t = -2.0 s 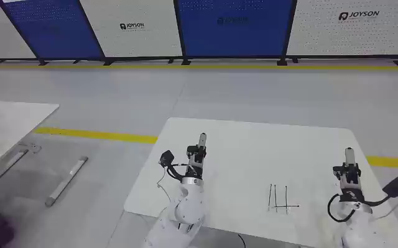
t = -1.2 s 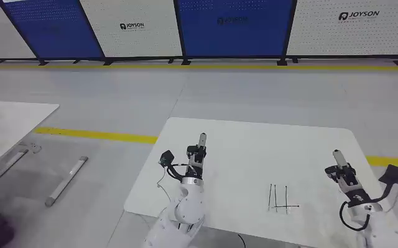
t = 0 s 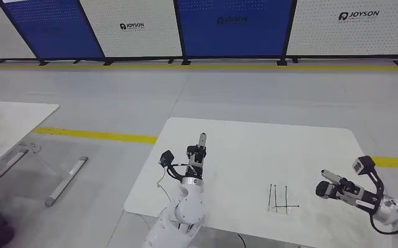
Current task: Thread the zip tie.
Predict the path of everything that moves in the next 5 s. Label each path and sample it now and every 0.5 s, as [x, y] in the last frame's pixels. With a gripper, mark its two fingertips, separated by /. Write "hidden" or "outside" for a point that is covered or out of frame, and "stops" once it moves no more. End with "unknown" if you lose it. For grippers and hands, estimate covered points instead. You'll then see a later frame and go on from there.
robot's right gripper: [323, 172]/[316, 188] [309, 176]/[307, 193] [304, 195]/[306, 206] [303, 199]/[310, 211] [301, 204]/[307, 213] [297, 200]/[304, 211] [292, 197]/[298, 207] [293, 201]/[299, 209] [294, 202]/[298, 208] [294, 204]/[295, 205] [302, 208]/[302, 208]

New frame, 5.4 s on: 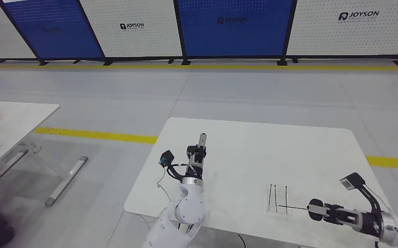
black zip tie: [294, 208] [283, 189] [274, 180] [274, 170] [266, 161] [256, 157] [250, 154] [240, 154] [235, 156] stops
robot's left gripper: [194, 146]/[204, 133] [195, 142]/[207, 129] [216, 144]/[228, 130] [214, 153]/[230, 145] [218, 156]/[231, 146] [221, 163]/[235, 152] [229, 166]/[237, 150] [235, 166]/[245, 150] [233, 162]/[241, 144] [234, 161]/[238, 142] [237, 160]/[240, 145]
robot's right gripper: [307, 208]/[306, 208] [297, 195]/[297, 195] [285, 180]/[284, 181] [287, 168]/[287, 168] [284, 163]/[284, 163] [269, 162]/[269, 163] [254, 154]/[253, 154] [247, 157]/[247, 157] stops

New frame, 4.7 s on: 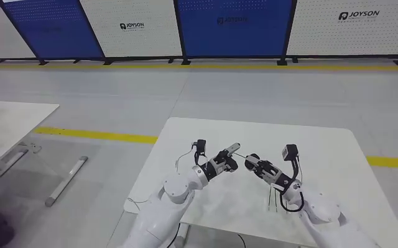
black zip tie: [236, 154] [237, 154] [237, 154] [235, 153] [231, 150] [223, 149] [213, 148] [204, 146] [207, 146] [212, 151] [215, 156]
robot's left gripper: [235, 161]/[239, 143] [241, 156]/[243, 148] [242, 154]/[242, 154] [242, 154]/[242, 154] [237, 150]/[237, 150] [224, 147]/[224, 146] [218, 145]/[218, 145] [208, 145]/[207, 144] [207, 144]/[207, 144] [217, 149]/[217, 149] [218, 155]/[218, 155]
robot's right gripper: [246, 157]/[245, 157] [246, 156]/[246, 157] [246, 156]/[246, 157] [246, 156]/[246, 157] [255, 151]/[250, 166] [270, 153]/[258, 167] stops

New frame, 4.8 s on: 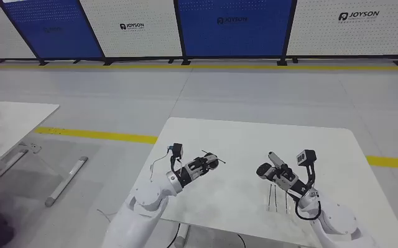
black zip tie: [214, 157] [217, 156] [221, 143] [219, 150] [218, 158] [219, 161] stops
robot's left gripper: [217, 155]/[217, 155] [221, 154]/[221, 154] [225, 141]/[225, 141] [224, 146]/[224, 146] [218, 156]/[218, 156] [222, 159]/[222, 159] [222, 163]/[222, 163] stops
robot's right gripper: [270, 153]/[258, 167] [270, 153]/[258, 167] [270, 153]/[258, 167] [270, 153]/[258, 167] [270, 153]/[258, 167] [270, 153]/[258, 167] [270, 154]/[258, 167] [263, 168]/[271, 179] [261, 168]/[272, 179] [263, 182]/[290, 179] [262, 189]/[292, 187]

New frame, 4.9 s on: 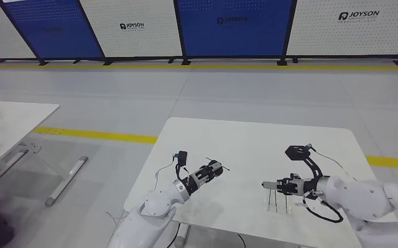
robot's right gripper: [262, 185]/[290, 182] [262, 186]/[296, 185] [258, 193]/[290, 191] [260, 194]/[292, 194] [260, 191]/[293, 188] [257, 197]/[291, 193] [262, 194]/[295, 191] [265, 195]/[292, 193] [269, 195]/[289, 194] [269, 196]/[285, 196] [271, 198]/[282, 198]

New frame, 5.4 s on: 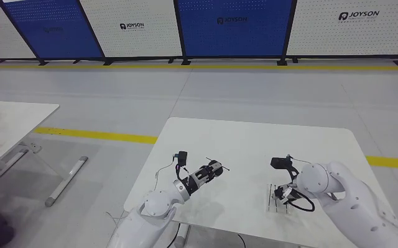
black zip tie: [275, 198] [276, 197] [277, 198] [282, 197] [287, 187] [282, 180] [275, 168] [272, 166] [269, 162] stops
robot's right gripper: [271, 198]/[281, 198] [271, 197]/[279, 197] [274, 197]/[274, 197] [281, 198]/[281, 198] [284, 185]/[285, 185] [279, 177]/[279, 177] [271, 166]/[271, 166] [271, 166]/[271, 166] [267, 158]/[267, 158] stops

